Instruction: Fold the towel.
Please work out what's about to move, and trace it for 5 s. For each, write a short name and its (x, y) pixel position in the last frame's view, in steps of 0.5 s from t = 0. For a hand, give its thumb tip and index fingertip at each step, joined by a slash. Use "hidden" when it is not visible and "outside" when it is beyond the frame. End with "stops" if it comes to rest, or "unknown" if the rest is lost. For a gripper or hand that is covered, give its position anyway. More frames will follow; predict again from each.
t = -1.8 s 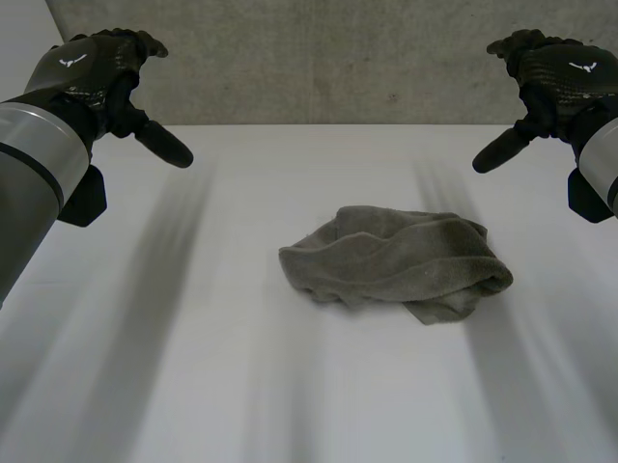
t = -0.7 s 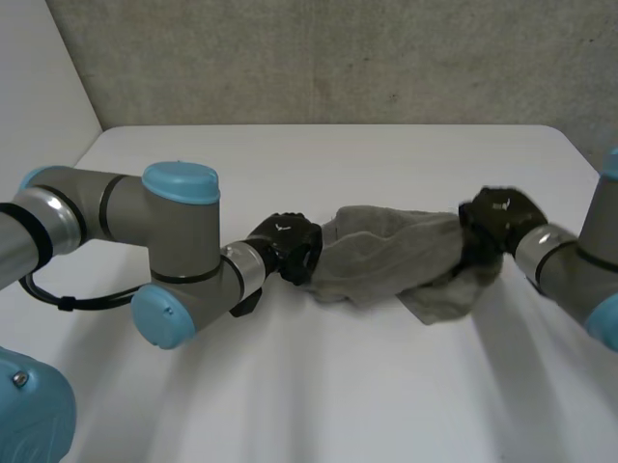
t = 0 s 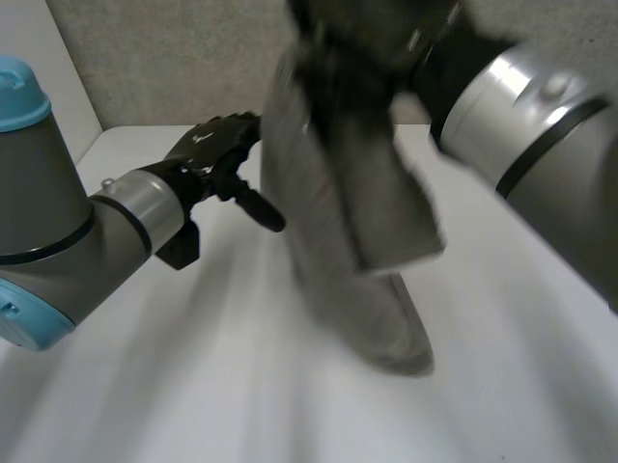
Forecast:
grey towel: (348, 210) (332, 270) (317, 330) (292, 180) (326, 263) (336, 294) (336, 295) (336, 297) (339, 293) stops
left robot hand: (280, 226)/(270, 127) (251, 283)/(248, 204) (222, 341)/(226, 282) (207, 141)/(210, 115) (257, 269)/(266, 253) (268, 325)/(277, 306) (265, 339)/(272, 314) (265, 318)/(272, 288) (280, 328)/(292, 289) (305, 353)/(324, 305) (309, 355)/(331, 308)
right robot hand: (323, 87)/(304, 48) (321, 193)/(303, 154) (319, 300)/(302, 260) (351, 114)/(340, 79) (402, 256)/(358, 198) (392, 308)/(353, 256) (366, 313)/(344, 276) (373, 320)/(354, 296) (418, 308)/(402, 293) (436, 304)/(426, 292) (438, 307)/(429, 295)

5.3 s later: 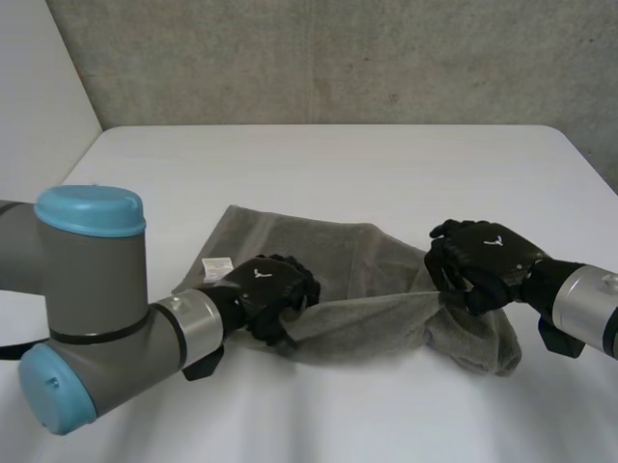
grey towel: (342, 289) (342, 289) (342, 289) (351, 291) (330, 224) (263, 178) (264, 196) (273, 169) (277, 220) (284, 306) (285, 323)
left robot hand: (292, 348)/(311, 308) (253, 370)/(276, 332) (270, 360)/(303, 303) (273, 307)/(286, 288) (256, 153)/(267, 139) (244, 75)/(255, 53) (243, 68)/(252, 42) (249, 16)/(259, 0) (250, 111)/(267, 69) (244, 272)/(276, 184) (233, 319)/(286, 241)
right robot hand: (447, 301)/(438, 288) (440, 307)/(434, 294) (442, 307)/(435, 294) (443, 285)/(434, 271) (418, 204)/(401, 163) (383, 227)/(352, 144) (378, 320)/(353, 217) (383, 329)/(366, 234) (392, 343)/(374, 250) (404, 347)/(381, 238) (376, 366)/(344, 264)

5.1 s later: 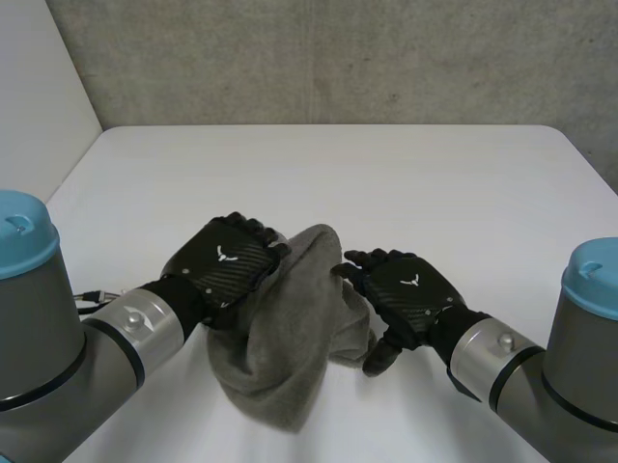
grey towel: (285, 323) (285, 323) (275, 321) (258, 317) (245, 312) (233, 310) (235, 311) (240, 313) (240, 313) (256, 306) (275, 298)
left robot hand: (230, 323)/(288, 250) (276, 280)/(342, 202) (280, 297)/(338, 236) (265, 311)/(315, 270) (230, 283)/(266, 251) (222, 283)/(255, 254) (214, 231)/(236, 212) (226, 217)/(257, 134) (209, 222)/(237, 130) (190, 212)/(212, 116) (173, 197)/(189, 96)
right robot hand: (369, 370)/(334, 271) (366, 391)/(351, 289) (348, 420)/(335, 317) (308, 421)/(302, 323) (293, 416)/(290, 323) (281, 374)/(270, 329) (304, 266)/(294, 251) (319, 317)/(293, 234) (291, 384)/(247, 310) (266, 364)/(221, 296) (243, 324)/(202, 256)

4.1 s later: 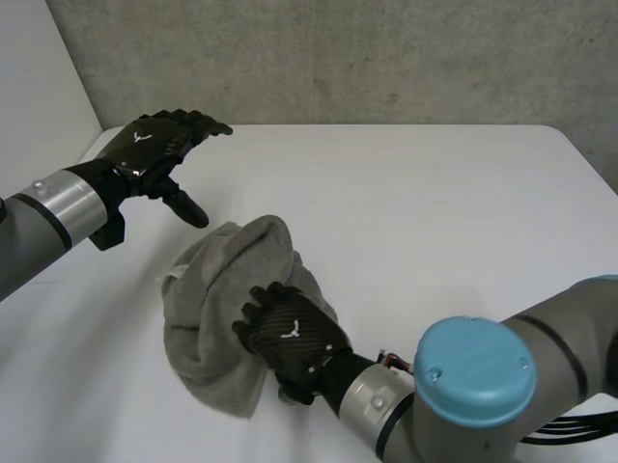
grey towel: (240, 313) (260, 304) (279, 296) (295, 290) (295, 292) (295, 291) (300, 276) (317, 249) (321, 152) (336, 67) (344, 222)
left robot hand: (204, 223)/(230, 132) (187, 209)/(207, 112) (170, 195)/(184, 92) (164, 193)/(170, 89) (202, 241)/(191, 155) (216, 264)/(198, 199) (211, 246)/(200, 208) (195, 188)/(201, 168) (182, 151)/(193, 130) (205, 68)/(220, 43) (249, 271)/(274, 197)
right robot hand: (284, 395)/(237, 328) (261, 356)/(217, 288) (238, 316)/(198, 248) (239, 286)/(202, 215) (332, 292)/(298, 208) (372, 287)/(348, 217) (386, 240)/(374, 199) (410, 168)/(399, 144) (420, 151)/(406, 127) (446, 79)/(432, 54) (436, 241)/(425, 214)

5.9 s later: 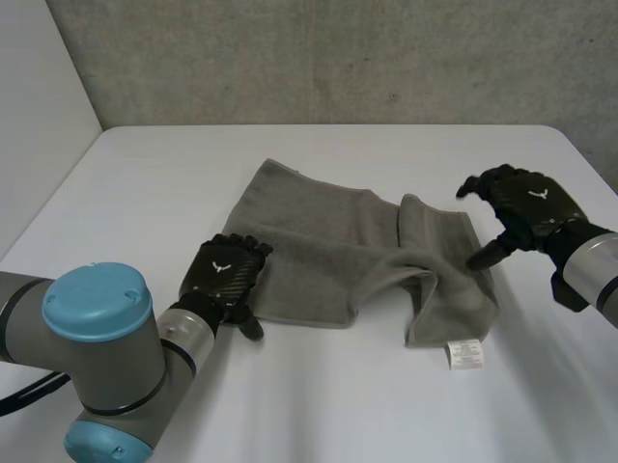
grey towel: (352, 257) (348, 258) (348, 258) (348, 258) (350, 256) (355, 249) (360, 258) (368, 202) (336, 83) (354, 206) (361, 244)
left robot hand: (258, 335)/(269, 250) (220, 337)/(226, 250) (203, 323)/(201, 243) (209, 320)/(206, 259) (216, 309)/(211, 274) (219, 284)/(212, 261) (219, 272)/(219, 250) (212, 160)/(217, 137) (179, 69)/(189, 48) (213, 231)/(223, 208) (220, 273)/(228, 248)
right robot hand: (471, 265)/(459, 195) (458, 315)/(436, 207) (416, 329)/(394, 229) (400, 317)/(377, 249) (409, 280)/(395, 250) (436, 251)/(427, 223) (455, 257)/(441, 230) (468, 159)/(453, 132) (457, 92)/(439, 64) (442, 257)/(419, 227) (447, 292)/(422, 250)

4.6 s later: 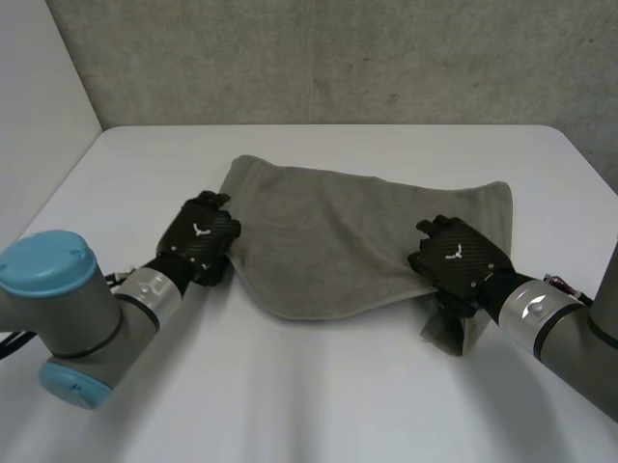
grey towel: (362, 243) (361, 244) (360, 245) (366, 248) (363, 247) (356, 250) (348, 253) (343, 258) (343, 261) (344, 262) (334, 247)
left robot hand: (224, 273)/(233, 249) (219, 272)/(227, 247) (213, 272)/(222, 246) (207, 213)/(207, 190) (200, 187)/(201, 163) (193, 189)/(196, 165) (188, 196)/(191, 173) (187, 204)/(191, 181) (191, 210)/(196, 188) (193, 214)/(199, 191) (177, 190)/(183, 165)
right robot hand: (439, 297)/(415, 267) (449, 291)/(423, 246) (459, 286)/(432, 225) (456, 330)/(452, 241) (458, 335)/(464, 263) (448, 325)/(446, 250) (435, 313)/(422, 230) (427, 311)/(416, 245) (426, 322)/(428, 293) (426, 327)/(424, 305) (451, 269)/(442, 249)

